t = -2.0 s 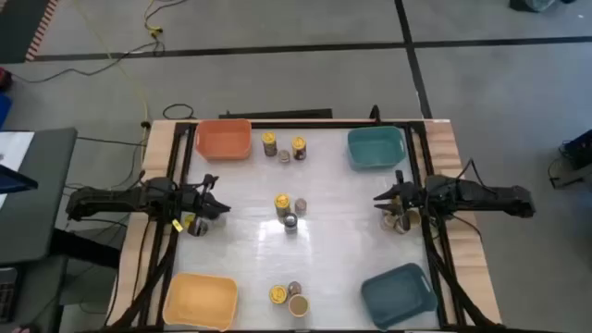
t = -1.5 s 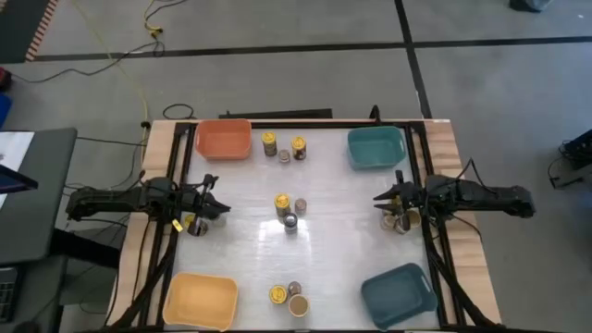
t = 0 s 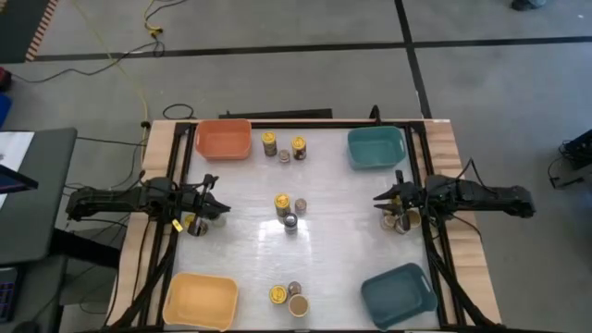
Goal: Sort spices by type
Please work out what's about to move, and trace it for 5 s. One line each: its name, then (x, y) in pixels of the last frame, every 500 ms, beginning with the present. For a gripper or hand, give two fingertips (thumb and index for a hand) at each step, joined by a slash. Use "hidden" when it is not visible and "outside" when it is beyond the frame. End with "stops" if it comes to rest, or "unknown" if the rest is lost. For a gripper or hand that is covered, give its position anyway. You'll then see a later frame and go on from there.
robot's right gripper: (374, 207)/(374, 199) (374, 207)/(374, 199) (374, 207)/(374, 199) (374, 206)/(373, 198) (380, 189)/(379, 180) (386, 165)/(387, 156) (404, 166)/(407, 161) (411, 178)/(419, 165) (408, 189)/(419, 171) (405, 208)/(417, 190) (409, 222)/(422, 205)

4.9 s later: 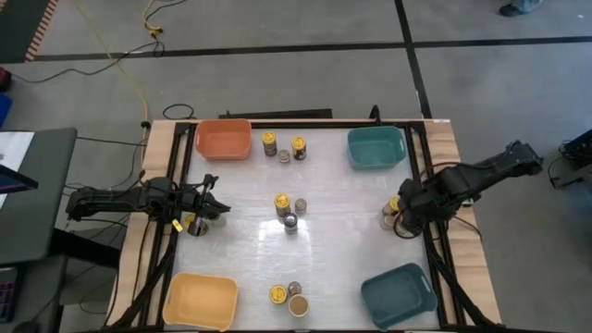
paper cup: (408, 221) (408, 221) (407, 224) (402, 230) (402, 231) (402, 231) (402, 231) (402, 231) (402, 231) (402, 232) (407, 241)
robot's right gripper: (410, 220)/(423, 203) (406, 228)/(419, 212) (406, 228)/(420, 212) (402, 229)/(416, 214) (402, 231)/(414, 214) (401, 232)/(413, 213) (396, 235)/(407, 216) (399, 236)/(408, 215) (403, 244)/(410, 222) (403, 242)/(409, 225) (408, 243)/(415, 227)

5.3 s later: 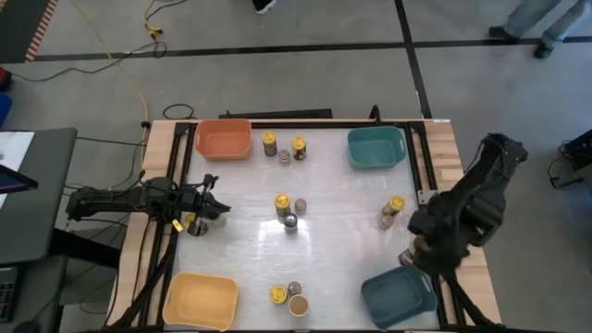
paper cup: (413, 253) (420, 283) (421, 299) (417, 299) (412, 293) stops
human hand: outside outside outside outside outside outside outside outside outside (566, 23)/(565, 31) (523, 13)/(521, 19)
robot's right gripper: (416, 260)/(425, 244) (419, 294)/(432, 280) (424, 318)/(437, 303) (422, 301)/(434, 285) (416, 301)/(422, 281) (414, 306)/(421, 284) (414, 308)/(421, 286) (414, 308)/(421, 286) (414, 309)/(421, 287) (416, 309)/(422, 286) (414, 305)/(421, 282)

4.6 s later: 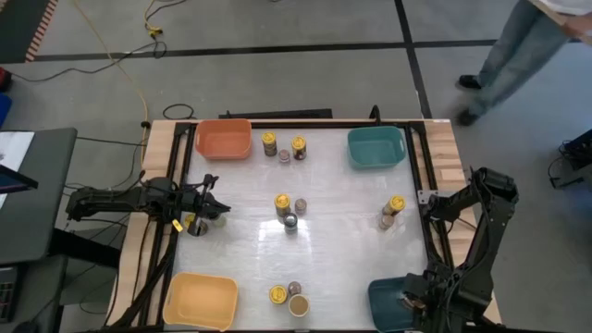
human hand: (566, 23)/(565, 31) (512, 11)/(510, 16) (466, 4)/(462, 7) (445, 4)/(441, 6) outside outside outside outside outside outside outside
robot's right gripper: (416, 309)/(422, 286) (414, 306)/(422, 280) (415, 308)/(423, 281) (406, 292)/(419, 268) (374, 273)/(391, 253) (330, 237)/(351, 224) (297, 221)/(314, 204) (277, 181)/(290, 162) (288, 127)/(302, 112) (290, 142)/(305, 129) (291, 149)/(306, 136)

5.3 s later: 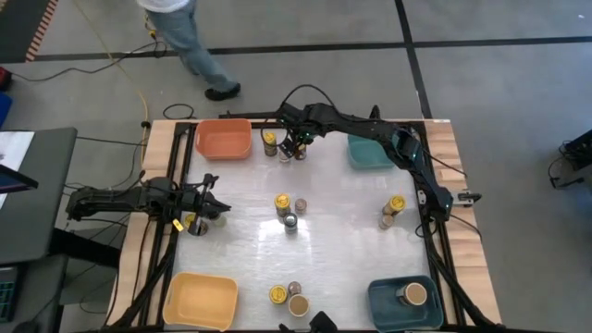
dark spice jar with yellow lid: (299, 148) (301, 147) (302, 145) (339, 124) (377, 136) (384, 141) stops
robot's right gripper: (292, 148)/(307, 136) (295, 148)/(306, 139) (298, 145)/(309, 137) (333, 122)/(346, 113) (373, 131)/(387, 126) (379, 137)/(393, 134) (382, 136)/(395, 134) stops

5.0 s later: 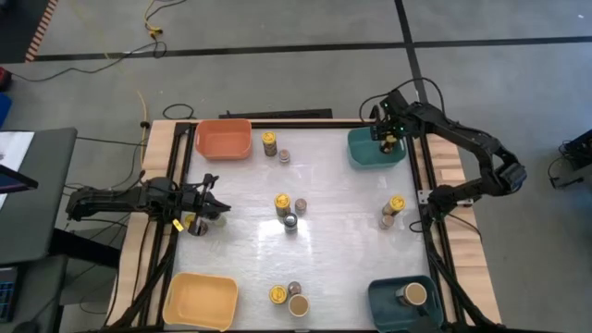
robot's left gripper: (231, 211)/(231, 211) (231, 211)/(231, 211) (231, 211)/(231, 211) (231, 211)/(231, 211) (231, 210)/(231, 210) (232, 202)/(232, 202) (232, 190)/(232, 195) (231, 190)/(231, 204) (231, 187)/(231, 207) (225, 169)/(226, 189) (216, 159)/(232, 171)
robot's right gripper: (381, 134)/(399, 132) (383, 124)/(402, 123) (362, 139)/(378, 139) (335, 192)/(348, 182) (330, 207)/(345, 198) (329, 207)/(344, 198) (327, 207)/(342, 198) (326, 200)/(341, 192) stops

